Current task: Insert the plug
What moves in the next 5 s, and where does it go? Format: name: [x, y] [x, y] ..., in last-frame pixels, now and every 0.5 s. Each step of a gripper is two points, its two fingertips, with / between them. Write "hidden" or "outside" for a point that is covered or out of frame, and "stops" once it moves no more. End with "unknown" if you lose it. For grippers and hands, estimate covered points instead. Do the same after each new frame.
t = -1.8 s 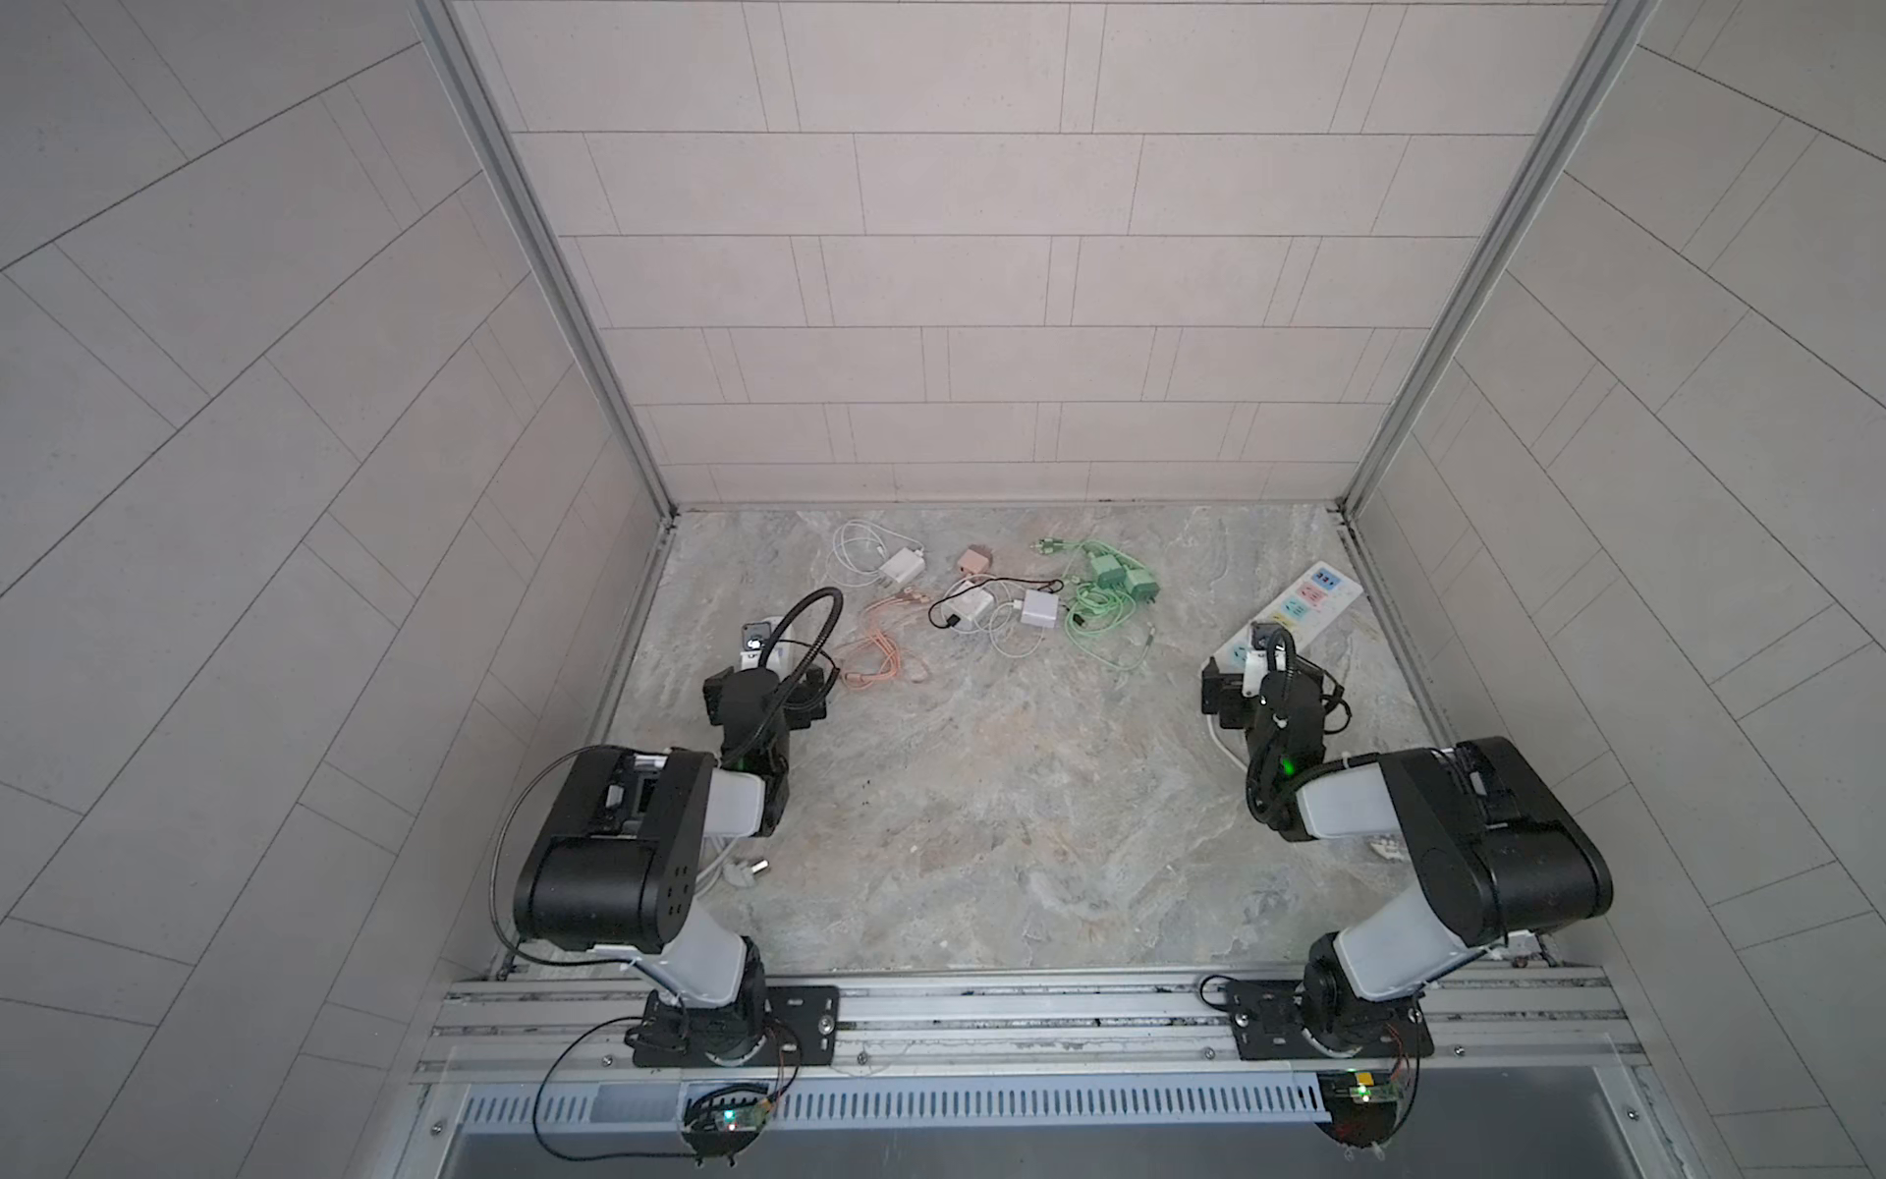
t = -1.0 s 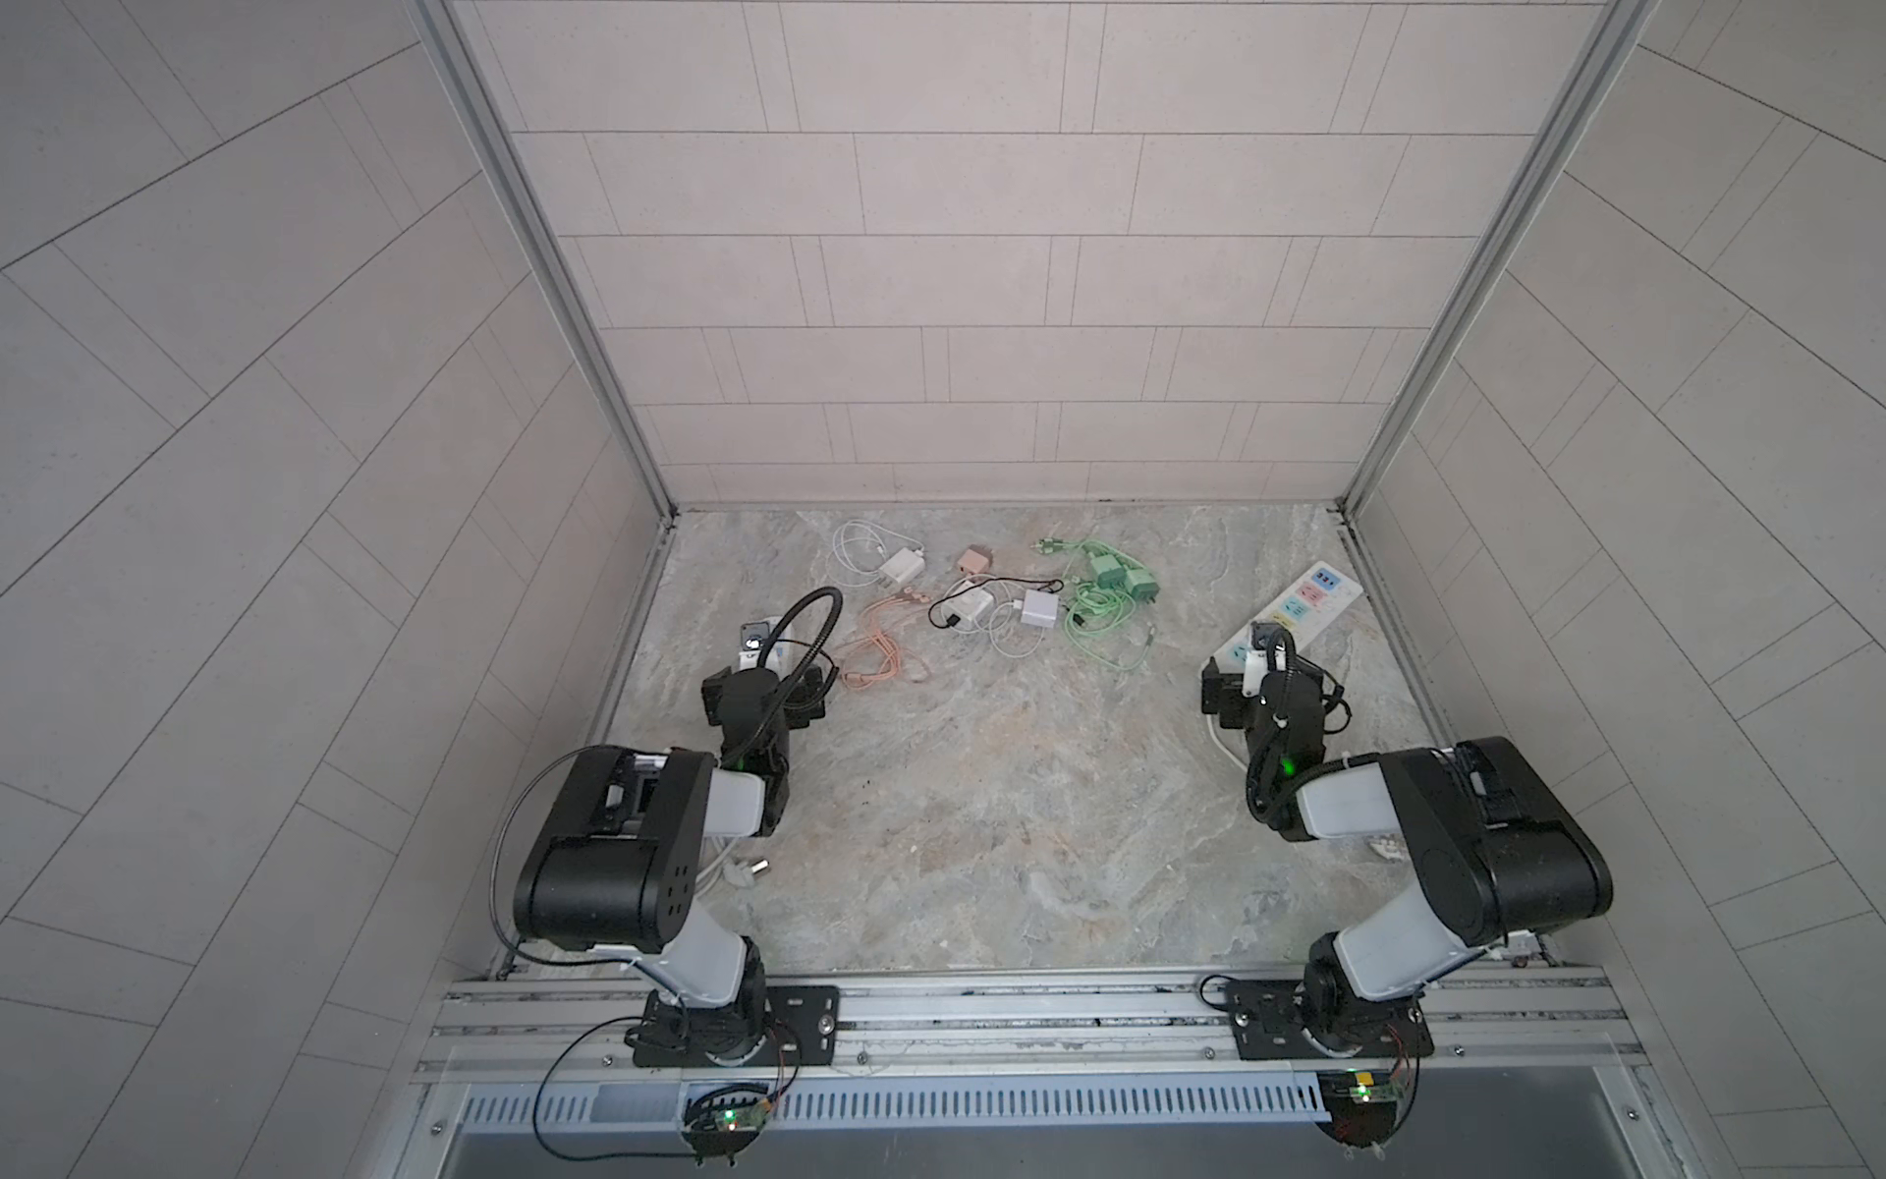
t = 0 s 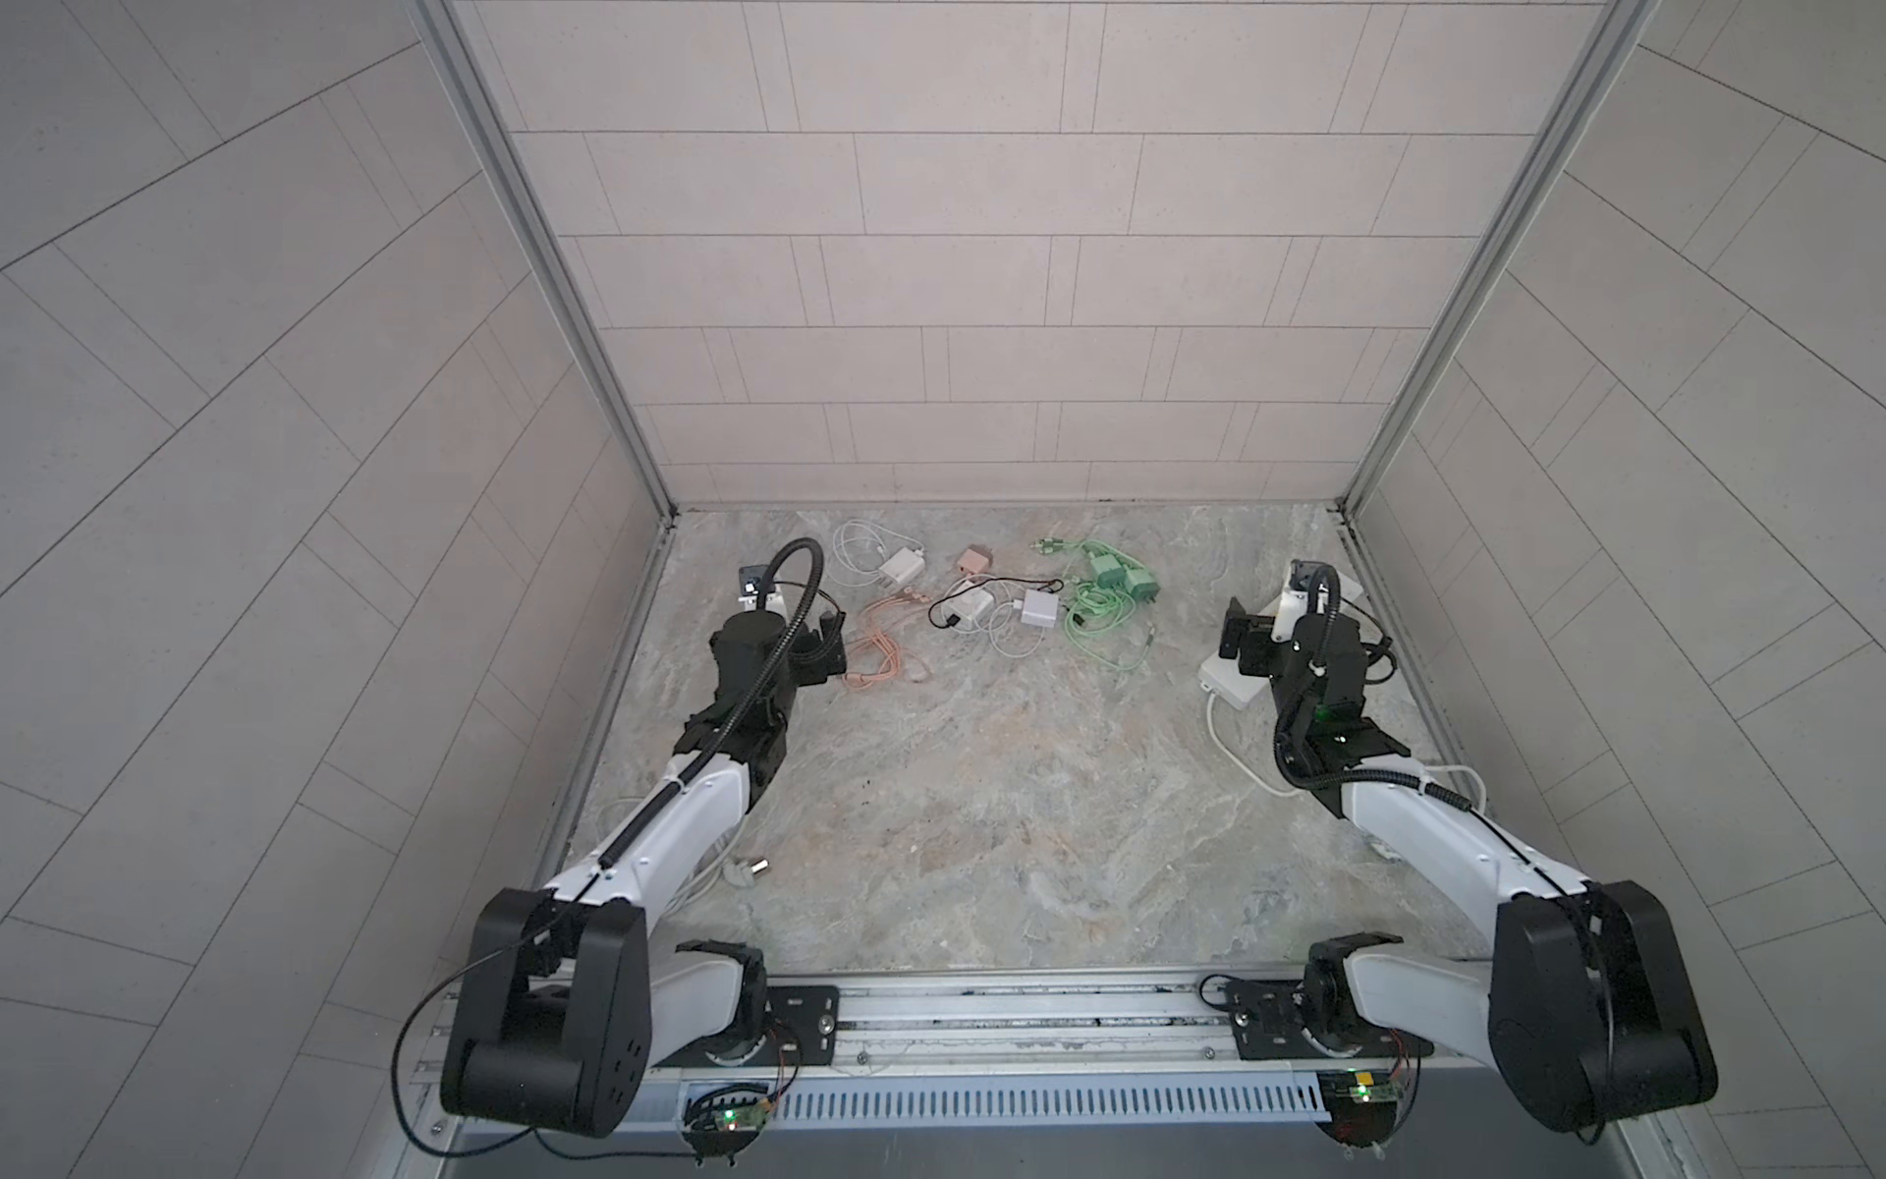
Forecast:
white power strip with coloured sockets: [1282, 631] [1282, 631] [1282, 631] [1281, 631] [1274, 629] [1267, 628] [1241, 630] [1167, 676] [1069, 751] [990, 810] [992, 809]
left gripper: [740, 637]/[837, 637] [772, 655]/[840, 673] [799, 669]/[843, 702] [799, 669]/[843, 701] [800, 668]/[846, 700] [801, 667]/[848, 699] [800, 673]/[845, 706] [793, 685]/[838, 718] [785, 696]/[829, 730] stops
right gripper: [1232, 613]/[1314, 631] [1220, 621]/[1290, 641] [1211, 629]/[1271, 652] [1209, 635]/[1277, 667] [1212, 639]/[1283, 670] [1216, 644]/[1289, 674] [1206, 649]/[1273, 663] [1163, 690]/[1204, 706] [1103, 756]/[1110, 792] [1055, 805]/[1034, 857] [1053, 790]/[1031, 837]

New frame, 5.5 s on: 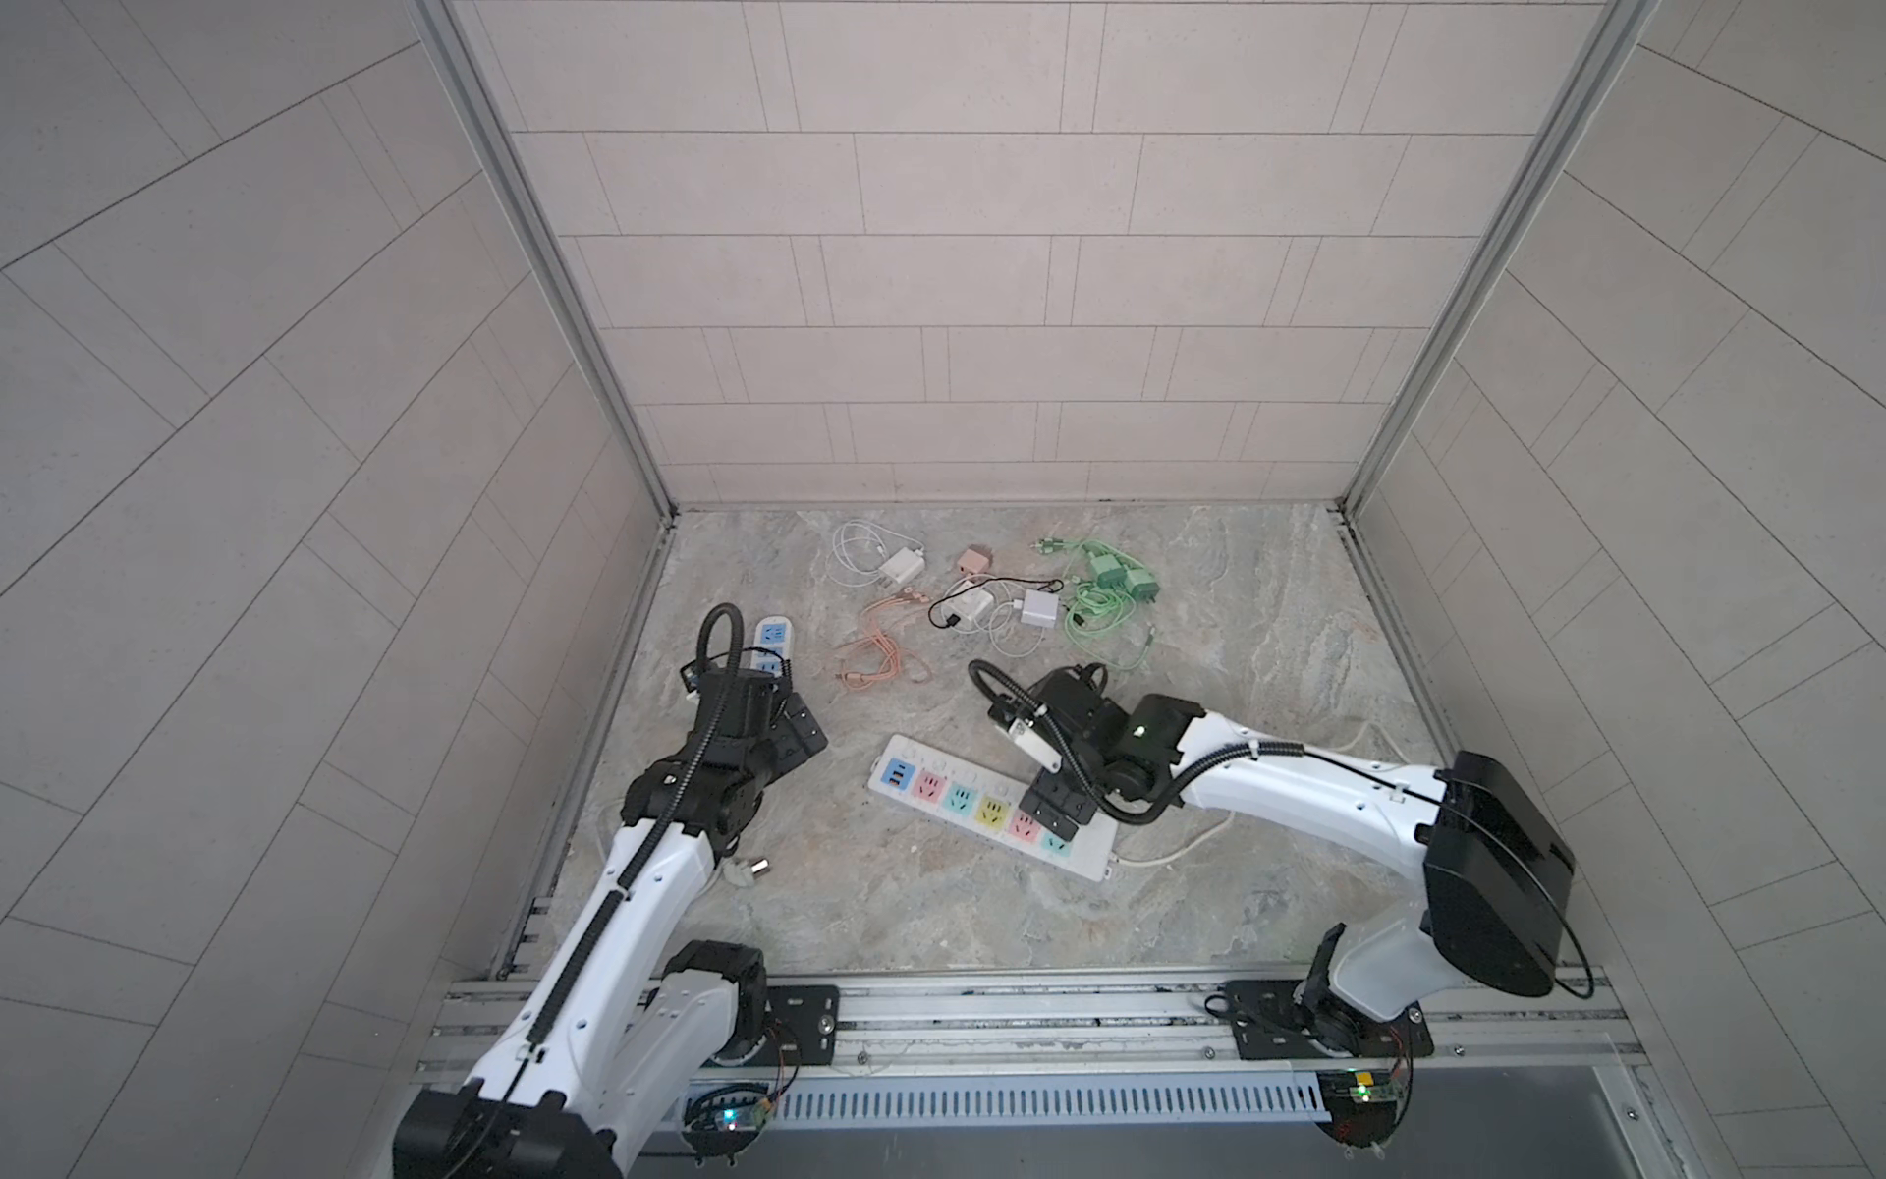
white charger plug: [1040, 607] [1040, 607] [1040, 607] [1040, 607] [1040, 607] [1040, 607] [1040, 607] [1037, 612] [1037, 624] [1052, 665] [1067, 702]
left gripper: [778, 704]/[822, 740] [787, 699]/[831, 734] [802, 688]/[841, 726] [815, 684]/[851, 722] [825, 684]/[856, 724] [829, 684]/[859, 725] [831, 684]/[860, 725] [834, 684]/[860, 725] [837, 684]/[860, 725] stops
right gripper: [1052, 775]/[1028, 816] [1105, 628]/[1120, 672] [1095, 596]/[1101, 638] [1083, 584]/[1086, 625] [1059, 587]/[1060, 627] [1036, 584]/[1036, 621] [1020, 578]/[1020, 613] [1016, 593]/[1037, 615] [1017, 612]/[1053, 624] [1035, 649]/[1071, 663] [1051, 684]/[1086, 699]

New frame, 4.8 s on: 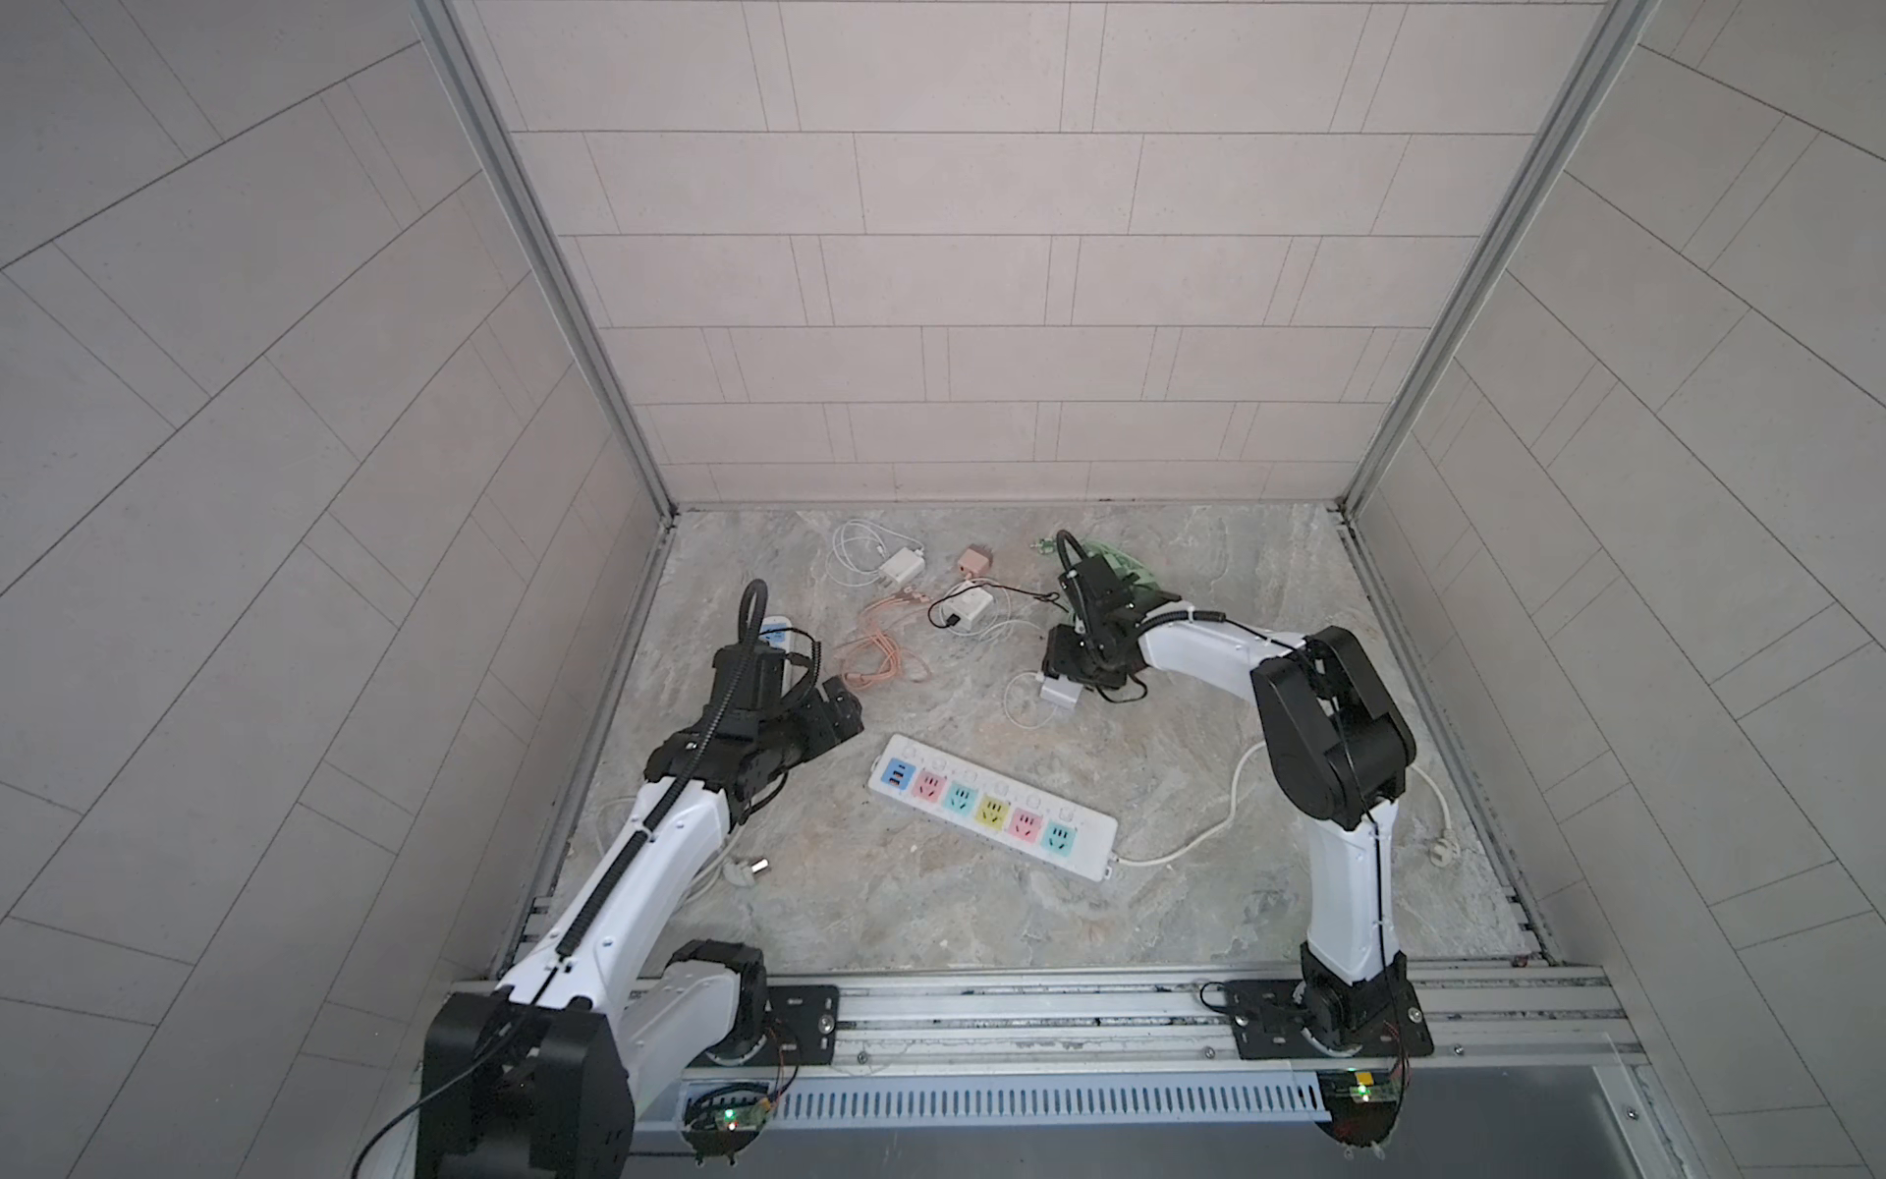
left gripper: [840, 684]/[860, 725] [879, 695]/[898, 736] [970, 707]/[981, 749] [1010, 702]/[1016, 747] [1043, 695]/[1046, 743] [1065, 687]/[1068, 734] [1080, 686]/[1083, 732] [1089, 684]/[1092, 729] [1089, 685]/[1091, 728] [1084, 690]/[1084, 728] [1073, 702]/[1061, 737]
right gripper: [1046, 672]/[1081, 687] [1057, 693]/[1092, 709] [1070, 678]/[1099, 702] [1059, 691]/[1090, 718] [1067, 695]/[1100, 726] [1105, 687]/[1141, 720] [1133, 688]/[1166, 719] [1149, 697]/[1179, 727] stops

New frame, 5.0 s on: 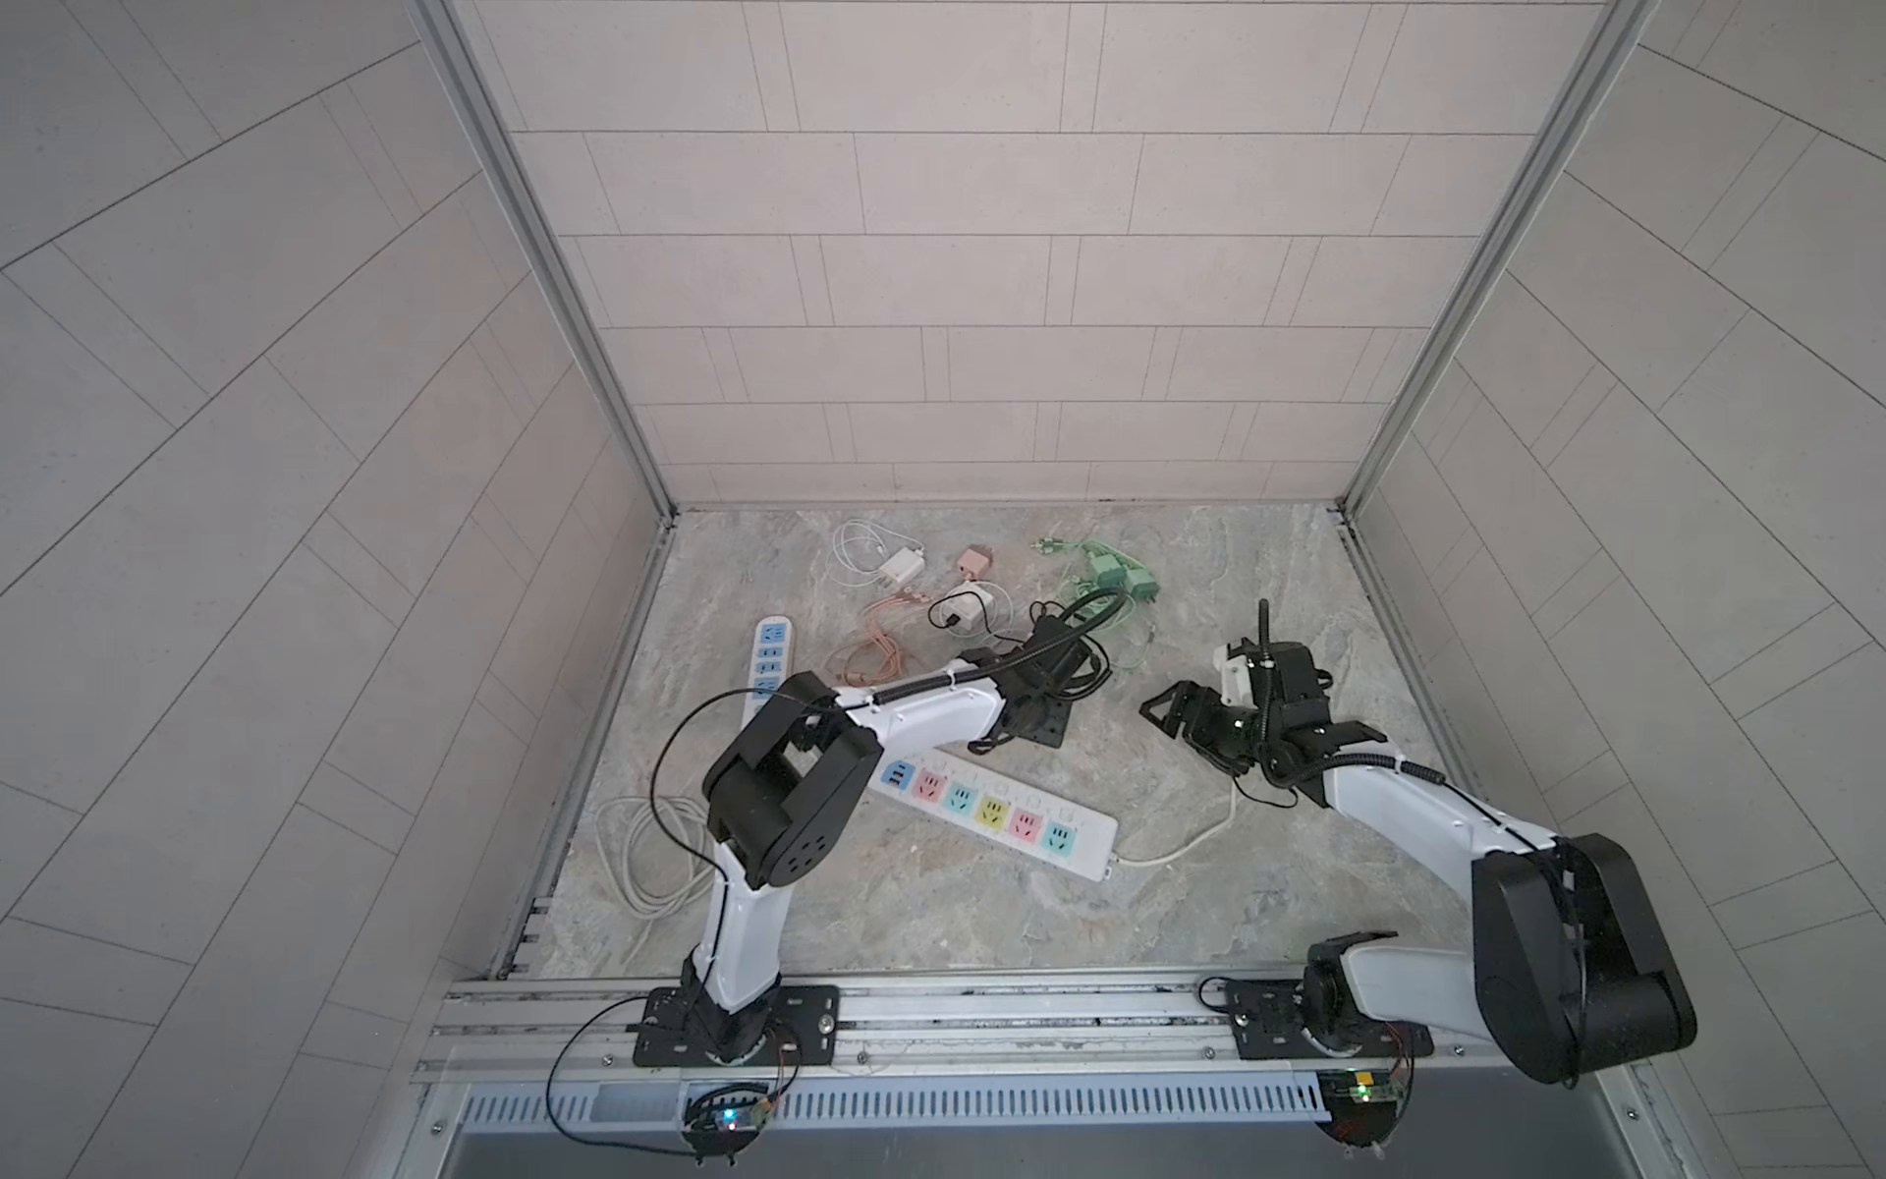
left gripper: [1073, 702]/[1061, 737] [1064, 693]/[1076, 725] [1055, 687]/[1079, 719] [1051, 687]/[1078, 719] [1047, 687]/[1075, 720] [1012, 688]/[1045, 717] [939, 704]/[969, 726] [887, 741]/[915, 774] [890, 746]/[911, 784] [896, 743]/[887, 790] [896, 743]/[887, 790]
right gripper: [1140, 707]/[1173, 734] [1114, 663]/[1143, 687] [1070, 678]/[1090, 702] [1062, 686]/[1085, 707] [1058, 690]/[1079, 713] [1056, 699]/[1074, 724] [1036, 733]/[1057, 761] [1007, 783]/[1036, 808] [987, 834]/[1017, 855] [981, 861]/[1017, 875] [972, 864]/[1008, 878]

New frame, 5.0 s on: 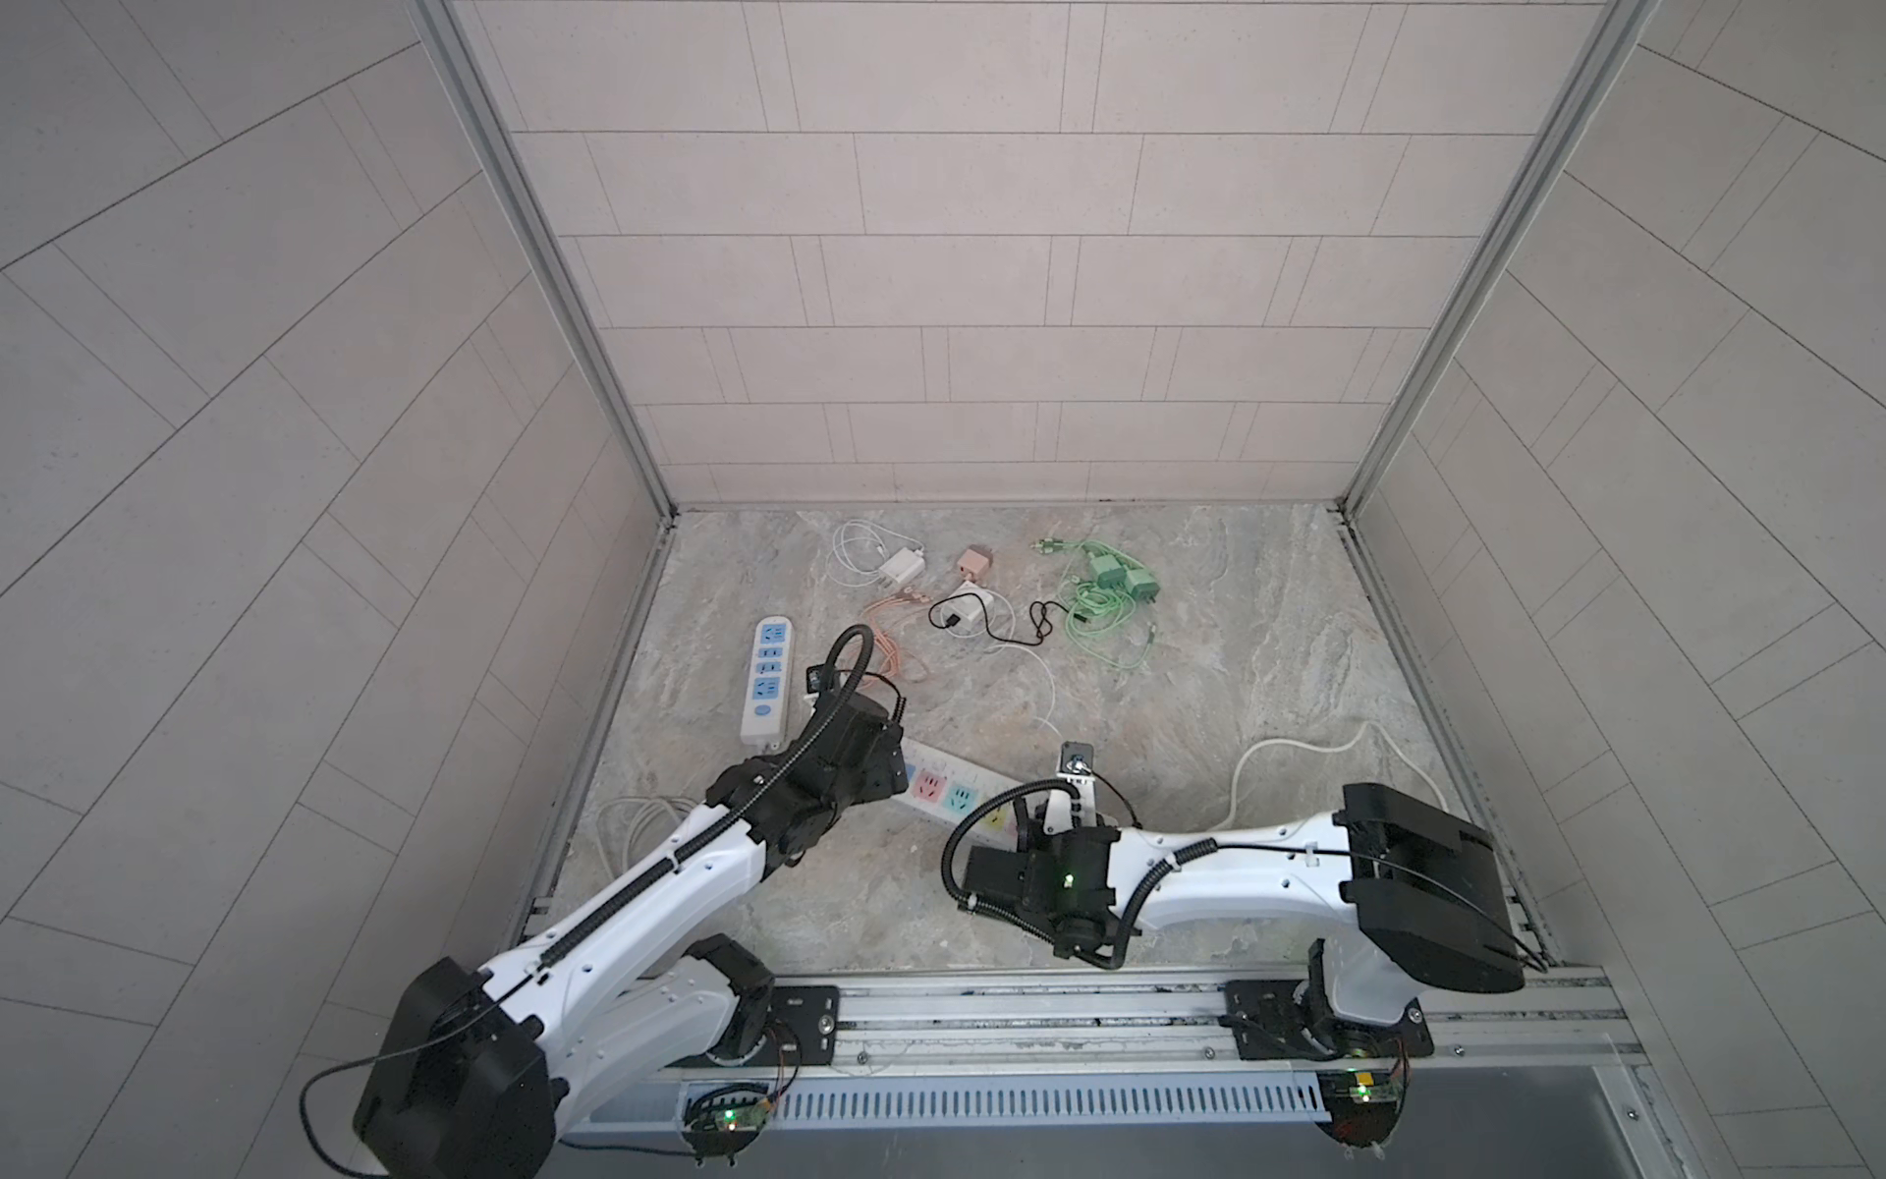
white power strip with coloured sockets: [993, 808] [993, 808] [994, 808] [1010, 809] [1060, 821] stops
left gripper: [896, 743]/[887, 790] [900, 747]/[891, 795] [918, 752]/[910, 802] [933, 760]/[927, 812] [965, 788]/[957, 851] [967, 808]/[962, 874] [948, 808]/[945, 872] stops
right gripper: [972, 864]/[1008, 878] [978, 871]/[1013, 885] [1020, 871]/[1056, 886] [1071, 850]/[1107, 864] [1117, 828]/[1156, 837] [1116, 821]/[1161, 825] [1094, 838]/[1142, 838] [1083, 842]/[1133, 841] [1079, 850]/[1129, 847] [1077, 872]/[1126, 869] [1071, 901]/[1118, 898]

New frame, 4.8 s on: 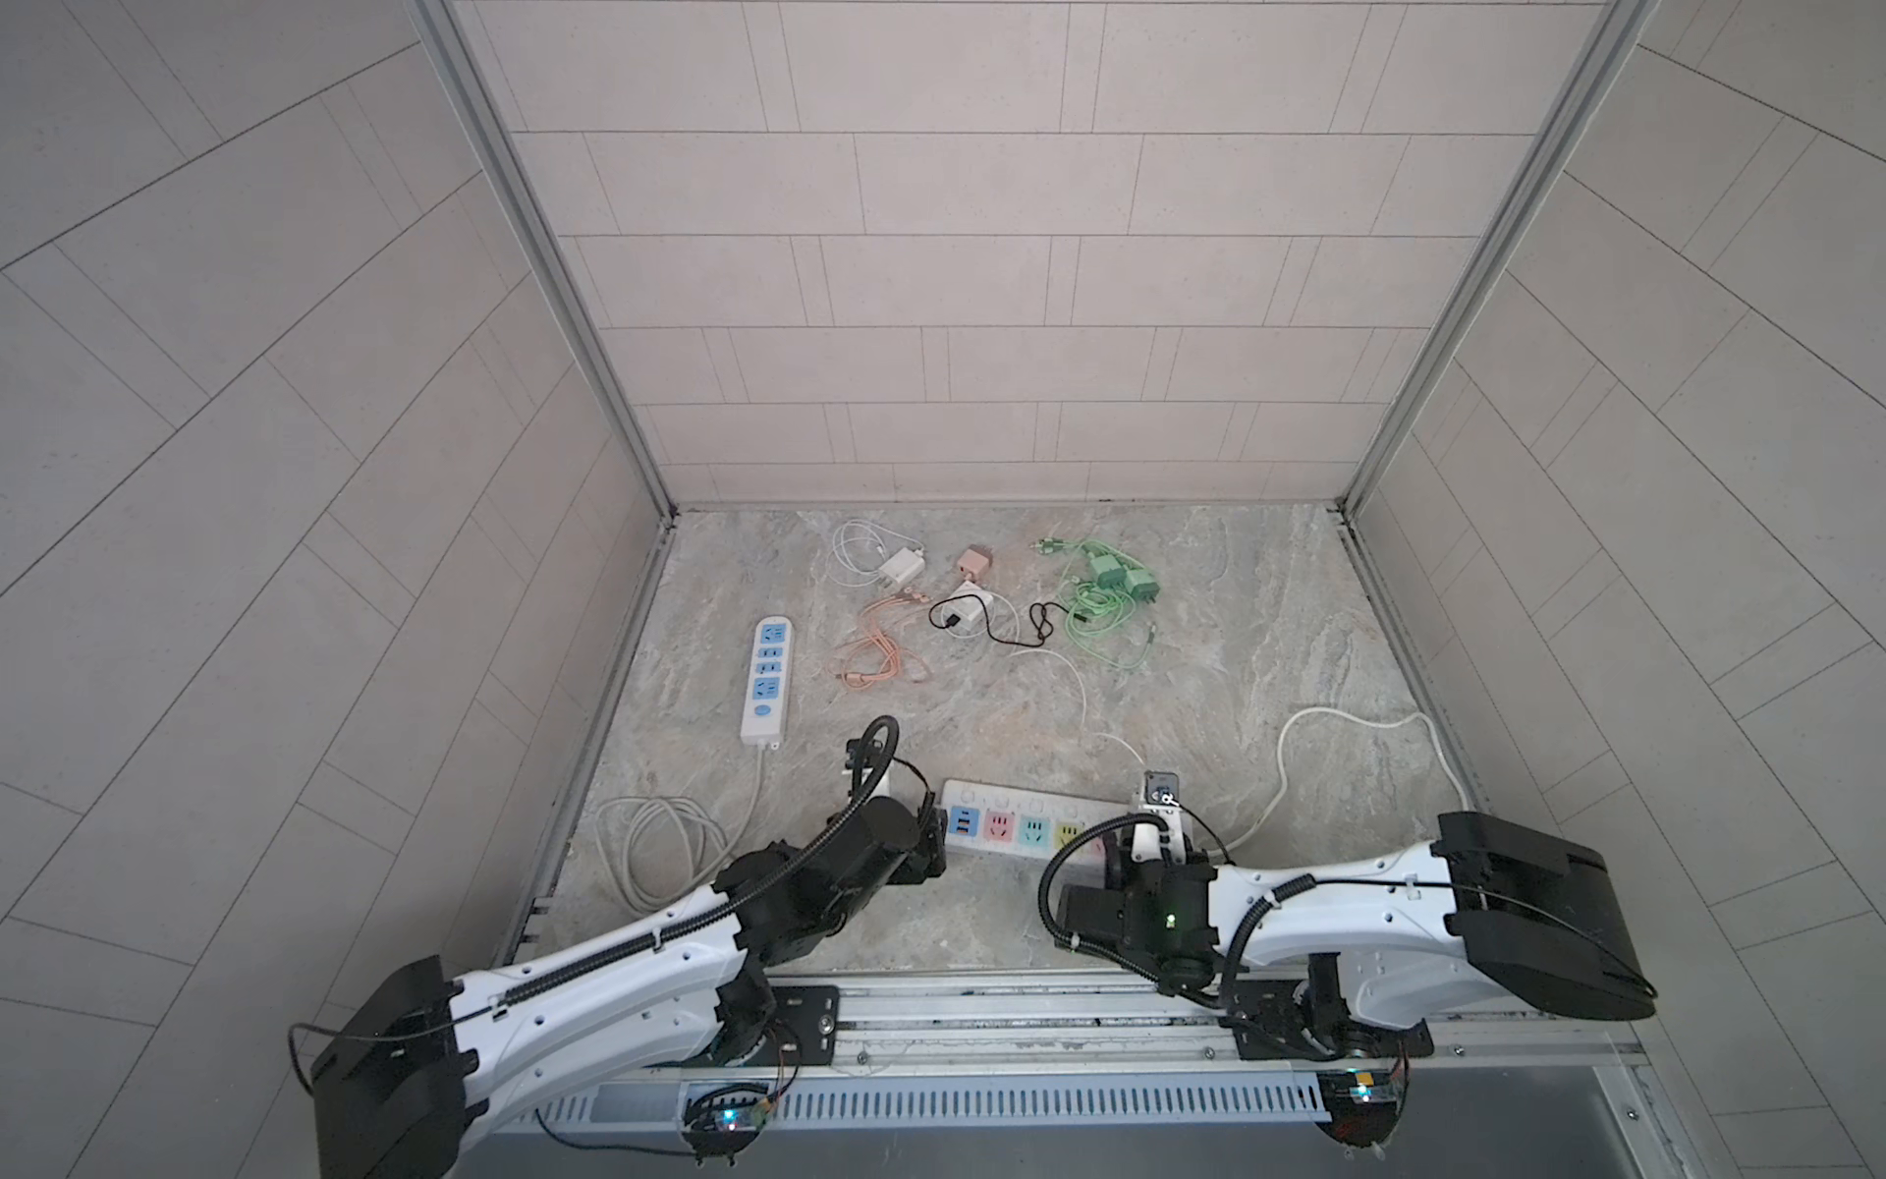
left gripper: [940, 805]/[937, 870] [931, 787]/[937, 855] [930, 762]/[946, 820] [929, 736]/[956, 785] [919, 693]/[955, 737] [917, 683]/[955, 727] stops
right gripper: [1070, 899]/[1117, 896] [1073, 905]/[1120, 902] [1123, 816]/[1165, 823] [1174, 728]/[1211, 744] [1145, 602]/[1166, 627] [1139, 567]/[1150, 597] [1135, 557]/[1144, 589] [1136, 558]/[1145, 590] [1130, 562]/[1139, 592] [1124, 565]/[1133, 590] [1127, 588]/[1136, 607]

